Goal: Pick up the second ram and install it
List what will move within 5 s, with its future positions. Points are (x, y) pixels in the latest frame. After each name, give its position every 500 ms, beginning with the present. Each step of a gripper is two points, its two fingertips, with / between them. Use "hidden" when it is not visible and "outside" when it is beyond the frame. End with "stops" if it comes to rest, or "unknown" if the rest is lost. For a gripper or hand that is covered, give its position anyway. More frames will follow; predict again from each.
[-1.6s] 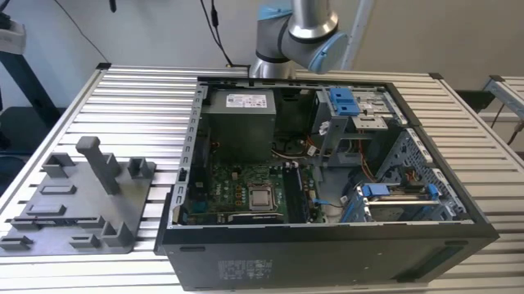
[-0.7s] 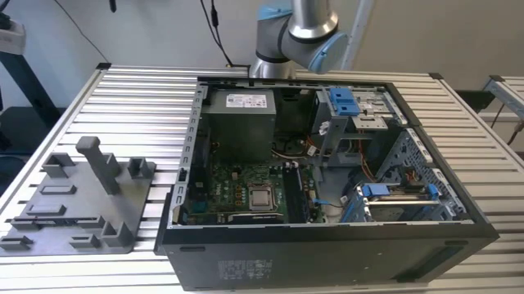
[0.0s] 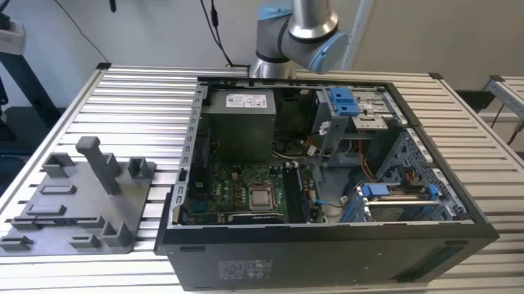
gripper: (4, 140)/outside (5, 139)/outside (5, 139)/outside (7, 141)/outside (11, 145)/outside (14, 149)/(1, 167) (18, 153)/(5, 171) (19, 156)/(6, 174) (22, 160)/(10, 178) (25, 163)/(14, 181) (28, 167)/(17, 185)

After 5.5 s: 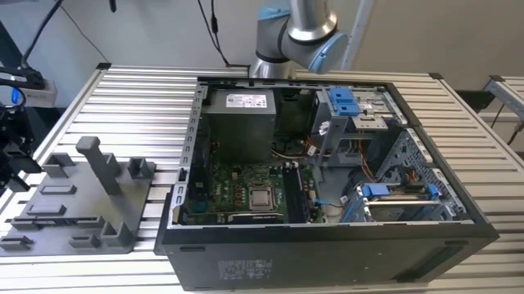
gripper: (32, 171)/(21, 189) (35, 175)/(24, 192) (37, 179)/(27, 197) (38, 184)/(29, 202) (40, 189)/(31, 207) (42, 194)/(33, 212) (44, 197)/(36, 215) (46, 200)/(39, 218) (49, 203)/(41, 221) (51, 206)/(44, 223) (53, 208)/(46, 226)

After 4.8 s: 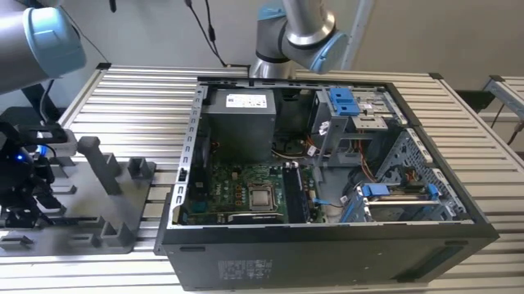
gripper: (52, 207)/(45, 225) (54, 209)/(47, 227) (55, 211)/(48, 228) (56, 212)/(49, 229) (56, 212)/(49, 229) (56, 214)/(50, 227) (54, 218)/(52, 224) stops

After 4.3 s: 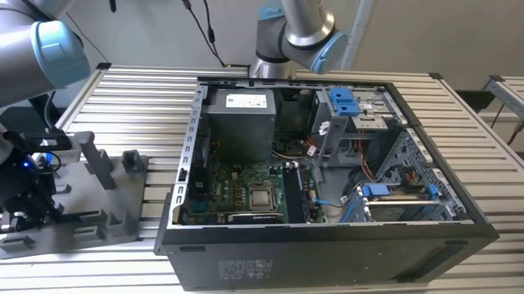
RAM module: (57, 219) (55, 216) (52, 213) (49, 211) (47, 208) (46, 206) (44, 204) (43, 201) (41, 199) (39, 196) (36, 194)
gripper: (54, 220)/(53, 222) (54, 220)/(53, 222) (51, 217)/(50, 220) (46, 212)/(45, 214) (43, 209)/(42, 211) (42, 207)/(41, 210) (41, 204)/(40, 207) (39, 202)/(38, 205) (36, 199)/(35, 201) (33, 196)/(32, 198) (32, 194)/(31, 196)

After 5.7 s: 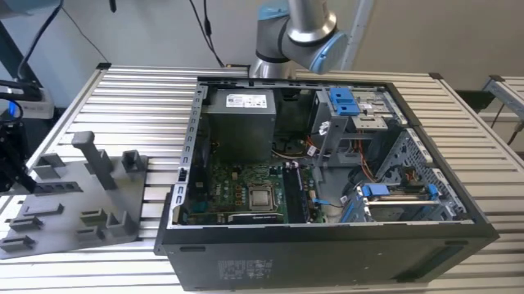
RAM module: (32, 189) (29, 185) (25, 181) (22, 177) (19, 173) (15, 168) (11, 163) (7, 155) (3, 147) (2, 142) (1, 138)
gripper: (28, 189)/(27, 192) (24, 185)/(22, 187) (20, 181)/(18, 183) (15, 176)/(14, 179) (12, 173)/(11, 176) (7, 168)/(6, 171) (1, 162)/outside outside outside outside outside

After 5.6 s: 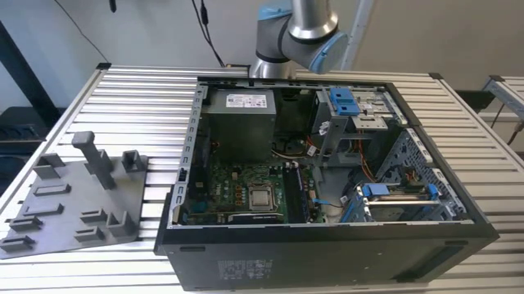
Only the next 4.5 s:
RAM module: (0, 132) (1, 132) (8, 133) (18, 134) (32, 134) (45, 134) (60, 134) (75, 134) (93, 134) (104, 134)
gripper: outside outside outside (1, 133)/outside (16, 133)/(15, 135) (31, 133)/(30, 135) (46, 133)/(45, 135) (64, 133)/(62, 135) (82, 133)/(81, 135) (101, 133)/(100, 135)

